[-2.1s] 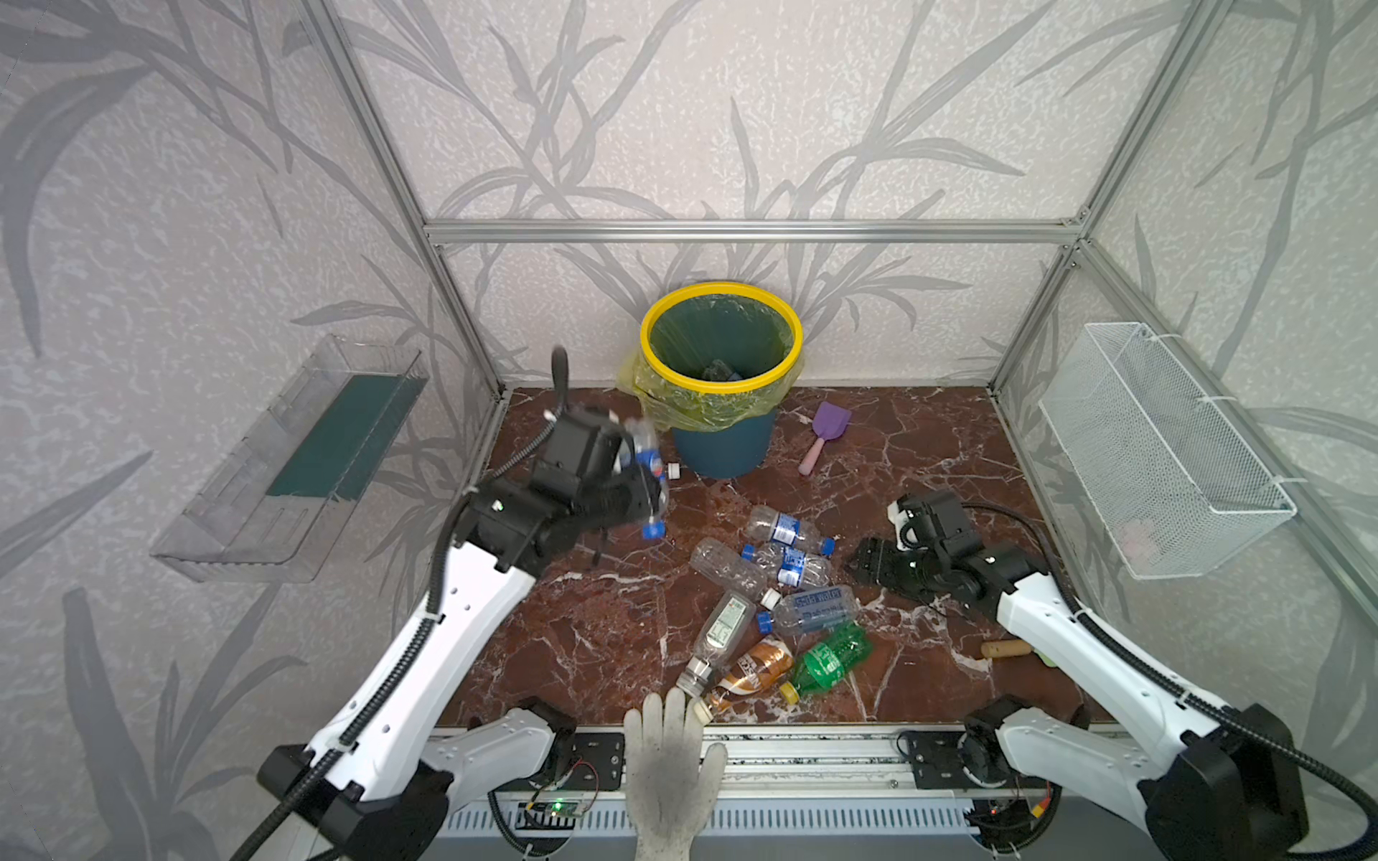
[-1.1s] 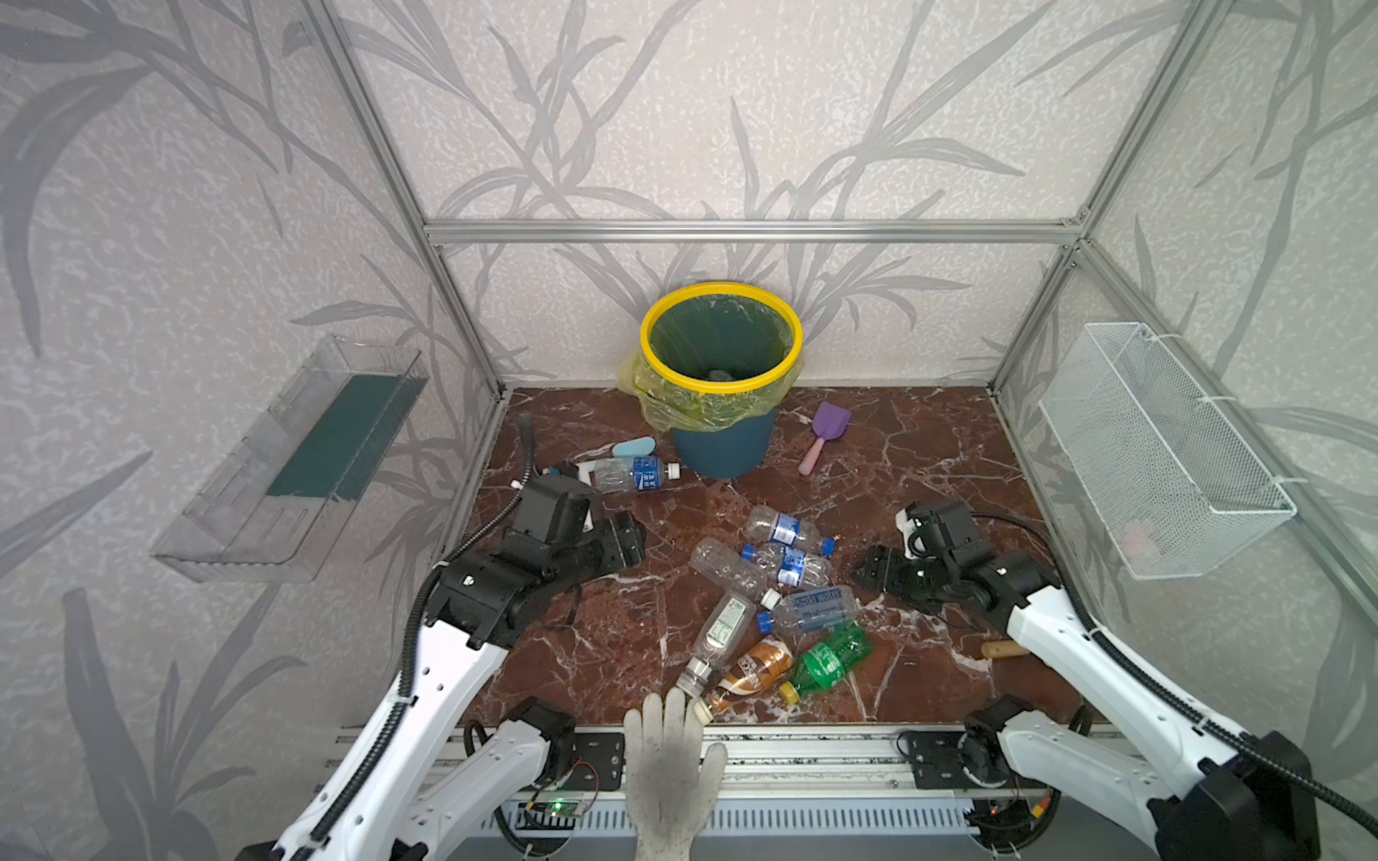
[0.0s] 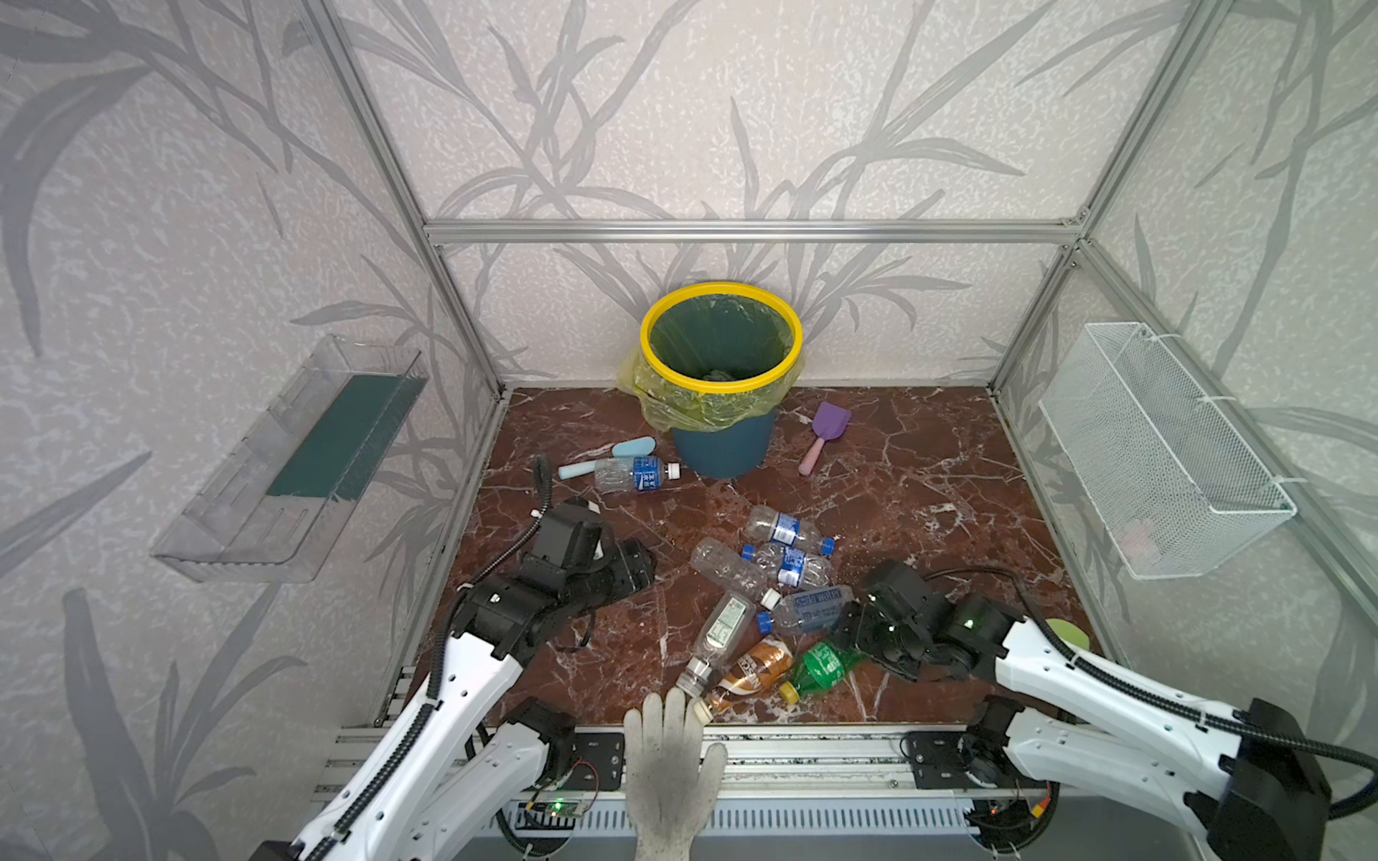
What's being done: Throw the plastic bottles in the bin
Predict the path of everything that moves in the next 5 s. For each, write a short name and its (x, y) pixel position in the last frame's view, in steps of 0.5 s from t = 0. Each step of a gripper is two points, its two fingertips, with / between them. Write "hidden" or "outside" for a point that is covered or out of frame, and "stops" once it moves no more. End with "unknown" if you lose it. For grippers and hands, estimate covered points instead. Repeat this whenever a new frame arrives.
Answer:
green bottle with yellow cap: (827, 661) (831, 662) (846, 665) (865, 669) (851, 578) (767, 342) (729, 366) stops
robot's left gripper: (615, 579)/(655, 559) (615, 578)/(656, 559) (615, 579)/(656, 560) (615, 579)/(656, 559) (614, 579)/(655, 559) (614, 559)/(655, 539) (611, 567)/(652, 547) (618, 576)/(658, 556) (634, 593)/(674, 576) (670, 610)/(716, 606) (697, 623)/(745, 634)
robot's right gripper: (831, 635)/(872, 656) (817, 640)/(855, 664) (834, 641)/(862, 661) (858, 641)/(887, 658) (843, 570)/(874, 579) (779, 260)/(823, 279) (847, 463)/(892, 475) (852, 569)/(891, 586) (840, 581)/(875, 599) (839, 589)/(873, 607) (838, 592)/(873, 610)

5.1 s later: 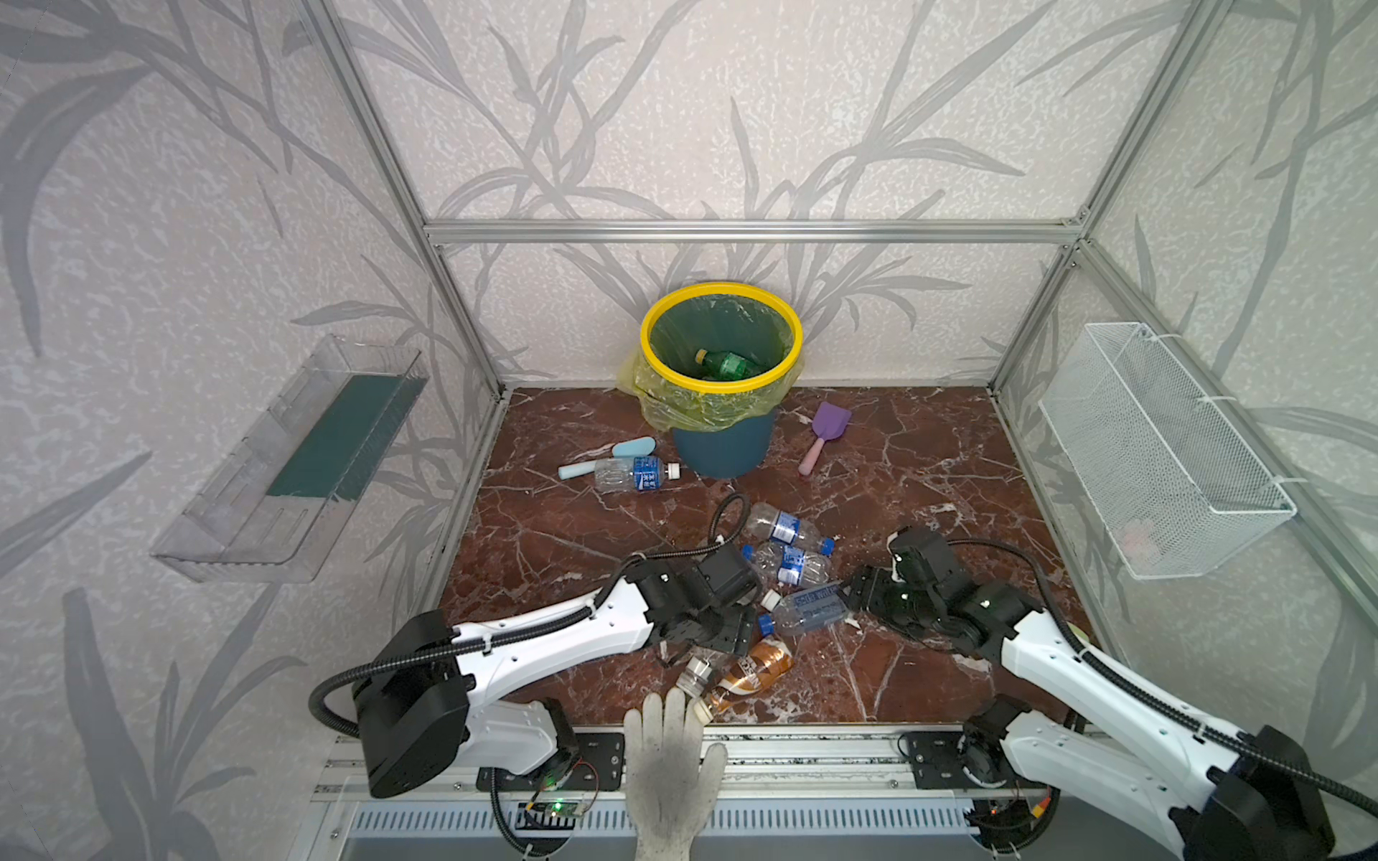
clear bottle with white label: (719, 639) (719, 639) (715, 639) (687, 640) (659, 583) (687, 443) (724, 370) (722, 375) (712, 380) stops
robot's left gripper: (701, 623)/(748, 635) (702, 625)/(744, 637) (704, 626)/(740, 637) (676, 628)/(706, 634) (633, 622)/(665, 618) (636, 291)/(682, 270) (598, 431)/(648, 411) (601, 566)/(643, 544) (611, 592)/(650, 569) stops
robot's right gripper: (838, 591)/(872, 609) (838, 591)/(871, 608) (839, 590)/(871, 608) (838, 591)/(870, 608) (835, 592)/(867, 609) (840, 587)/(872, 604) (845, 591)/(881, 610) (841, 592)/(876, 612) (820, 611)/(856, 629) (785, 632)/(820, 652) (757, 641)/(790, 666)

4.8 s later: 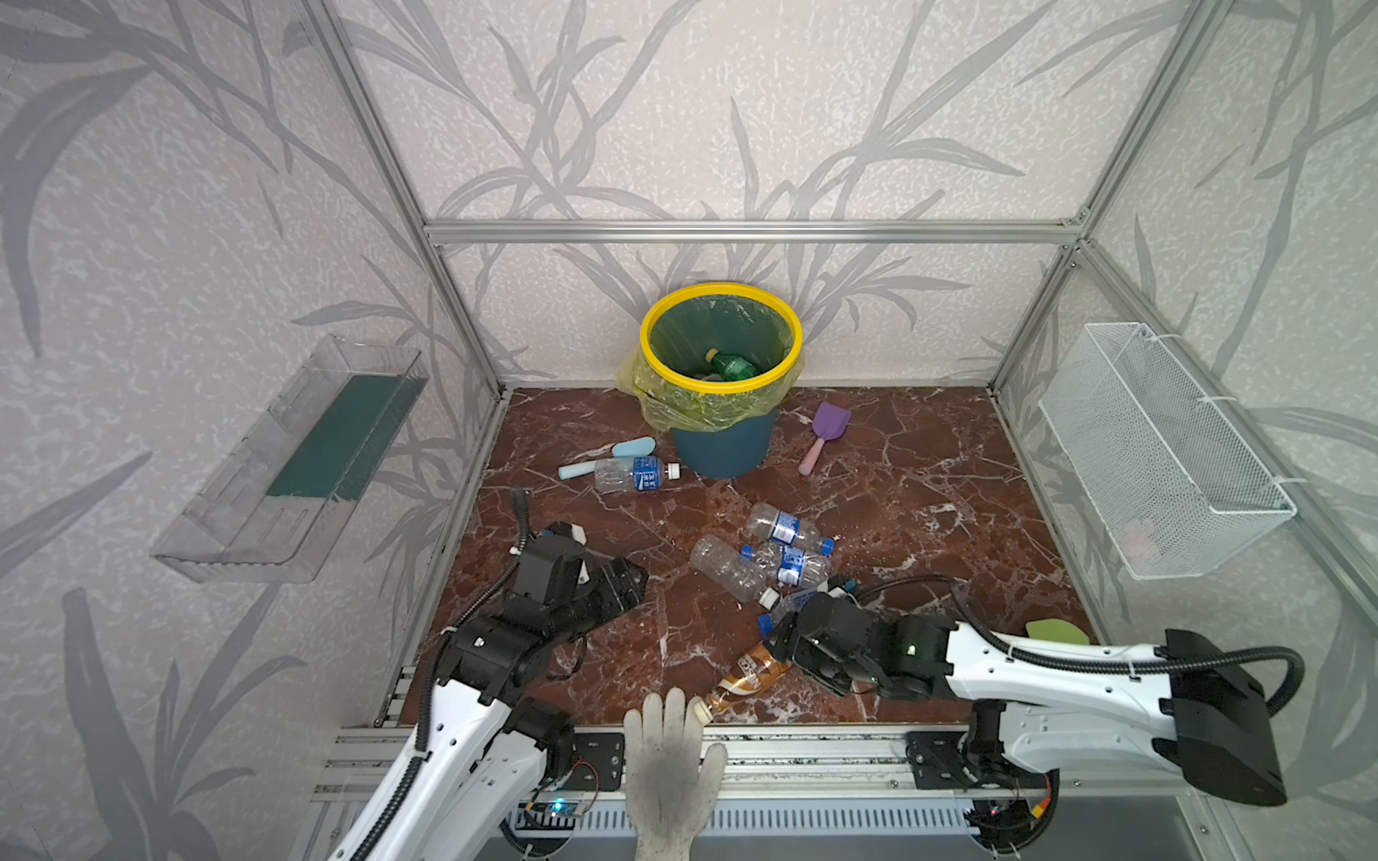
brown drink bottle: (749, 674) (749, 674) (747, 680) (762, 682) (730, 419) (704, 347) (700, 357) stops
robot's left gripper: (609, 598)/(648, 575) (609, 597)/(648, 575) (606, 600)/(646, 577) (607, 601)/(646, 578) (608, 594)/(648, 571) (606, 580)/(646, 558) (605, 584)/(646, 561) (605, 577)/(645, 553) (607, 526)/(634, 486) (621, 505)/(631, 458) (639, 485)/(643, 440)
robot's right gripper: (766, 641)/(801, 663) (745, 650)/(779, 677) (734, 658)/(759, 678) (755, 652)/(784, 665) (749, 396)/(785, 408) (751, 383)/(799, 391) (829, 509)/(873, 521) (837, 561)/(875, 579) stops

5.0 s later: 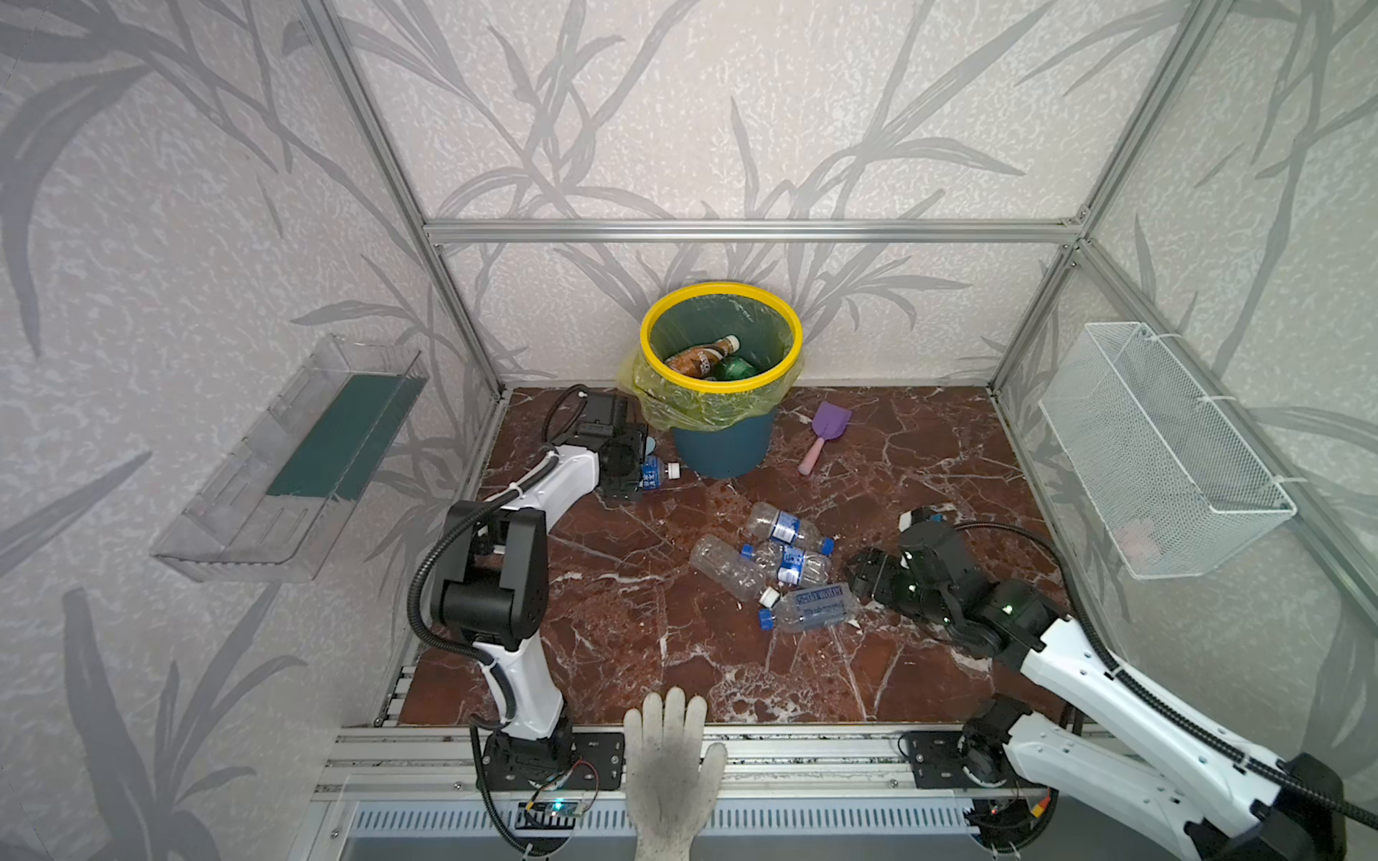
bottle with blue label and white cap: (635, 474) (635, 484) (616, 545) (614, 637) (615, 654) (616, 657) (617, 657) (633, 613) (668, 505) (728, 314) (736, 364)
robot's left gripper: (639, 485)/(643, 440) (644, 501)/(650, 466) (625, 559)/(637, 532) (613, 653)/(640, 631) (603, 680)/(645, 654) (601, 668)/(637, 645) (608, 664)/(639, 646) (615, 652)/(644, 635) (654, 425)/(687, 407) (616, 401)/(669, 371) (589, 566)/(639, 537)

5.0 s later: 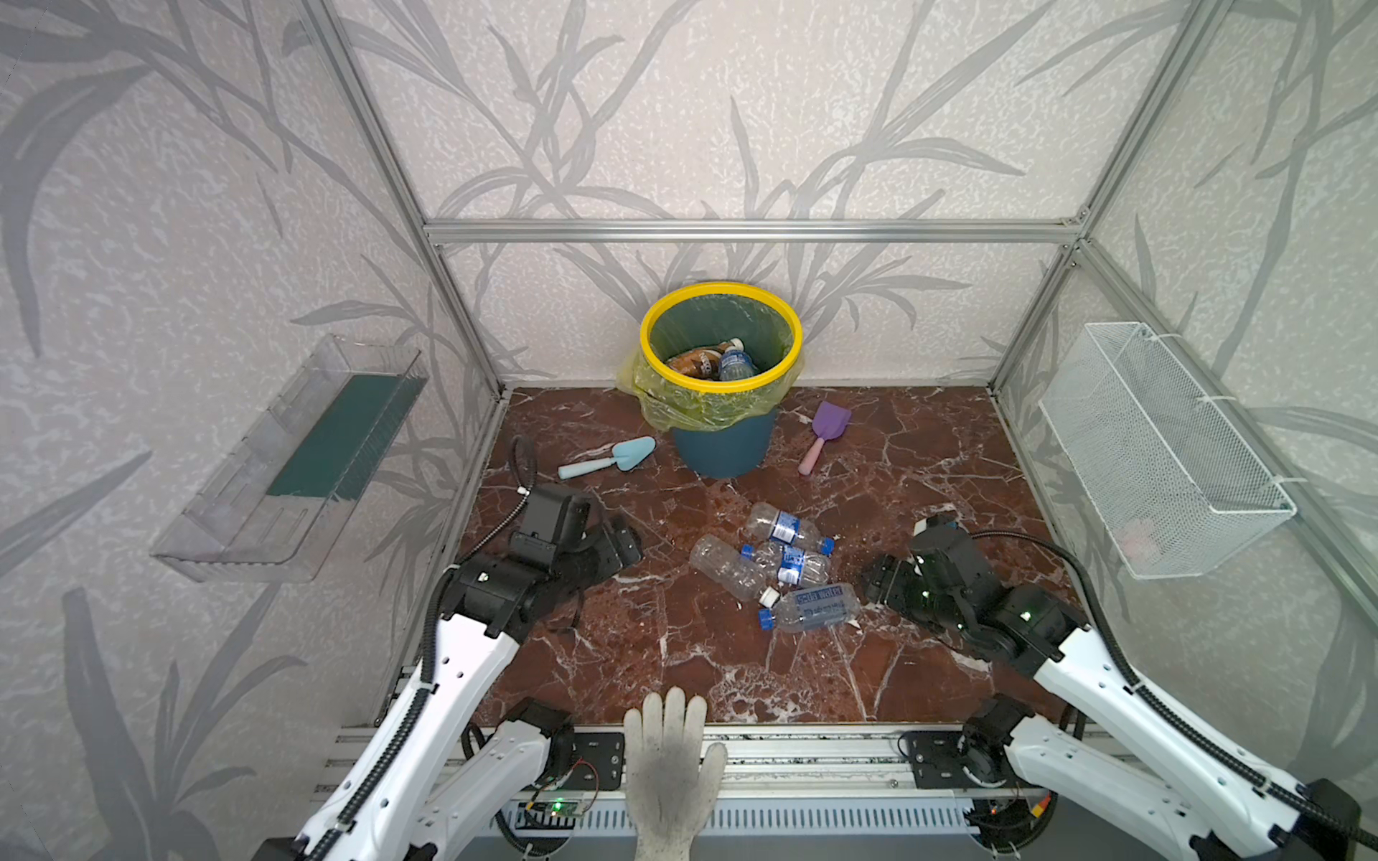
bluish clear bottle with blue cap: (812, 609) (812, 609) (812, 609) (812, 609) (812, 609) (812, 609) (829, 628) (841, 645) (842, 639) (818, 549) (741, 371)
robot's right gripper: (859, 574)/(897, 594) (845, 581)/(882, 602) (831, 594)/(867, 620) (820, 593)/(856, 625) (812, 583)/(850, 619) (805, 587)/(843, 622) (813, 602)/(847, 629) (830, 623)/(859, 637) (834, 632)/(859, 640) (813, 478)/(836, 485) (775, 348)/(815, 363)

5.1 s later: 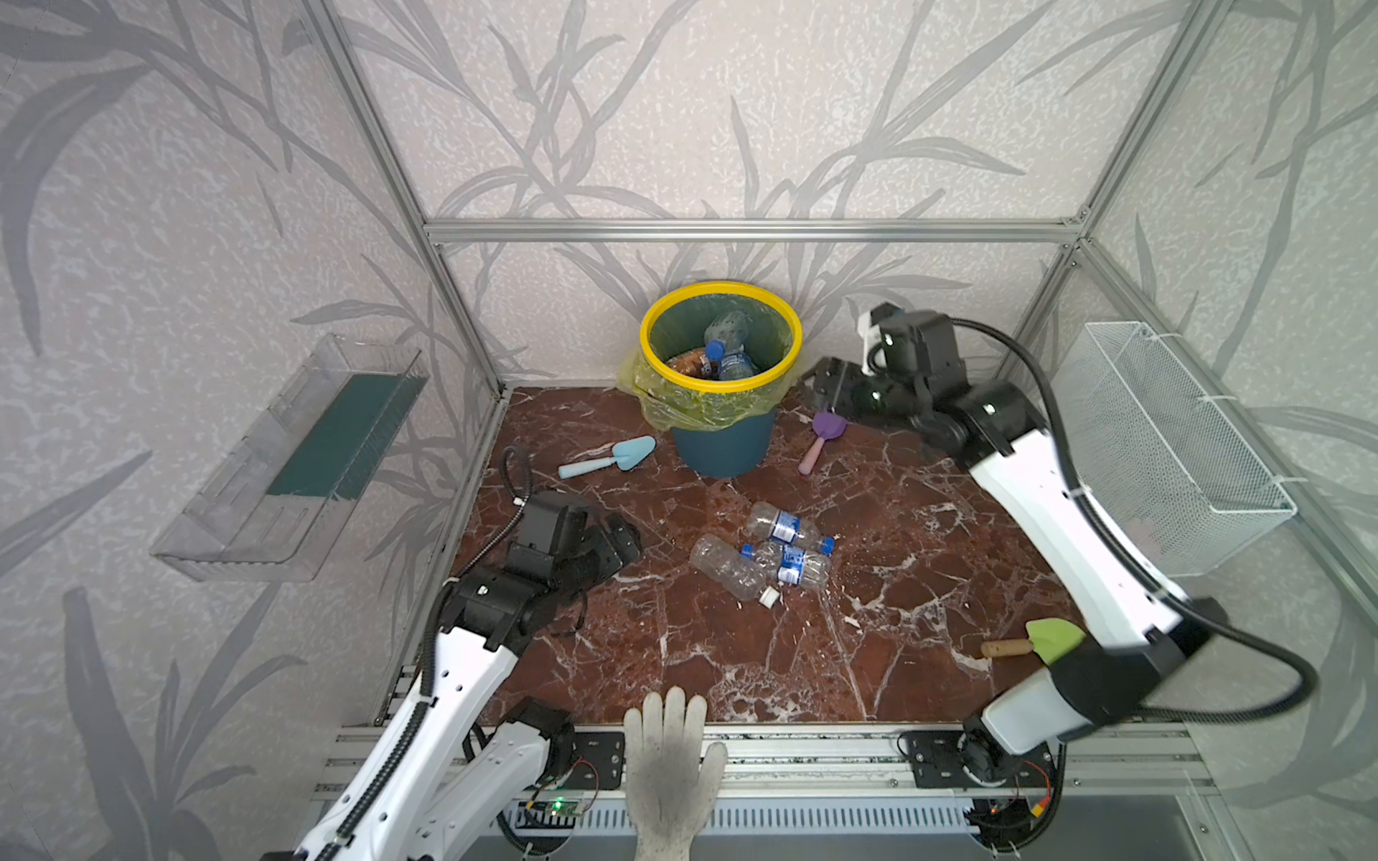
unlabelled clear bottle with white cap: (732, 570) (732, 570) (732, 570) (732, 570) (739, 580) (756, 603) (763, 522) (728, 278) (762, 331) (764, 342) (764, 342)
robot's left gripper: (591, 566)/(637, 533) (592, 579)/(637, 545) (592, 586)/(636, 551) (588, 594)/(633, 559) (588, 596)/(633, 561) (588, 597)/(633, 562) (591, 598)/(635, 562) (592, 585)/(636, 549) (591, 600)/(635, 564) stops
robot's right gripper: (800, 380)/(840, 393) (816, 547)/(853, 550) (752, 587)/(789, 572) (715, 575)/(753, 555) (714, 581)/(745, 561) (737, 604)/(761, 588) (766, 605)/(793, 594) (719, 304)/(771, 306) (806, 477)/(859, 473) (813, 533)/(863, 533) (812, 541)/(854, 539)

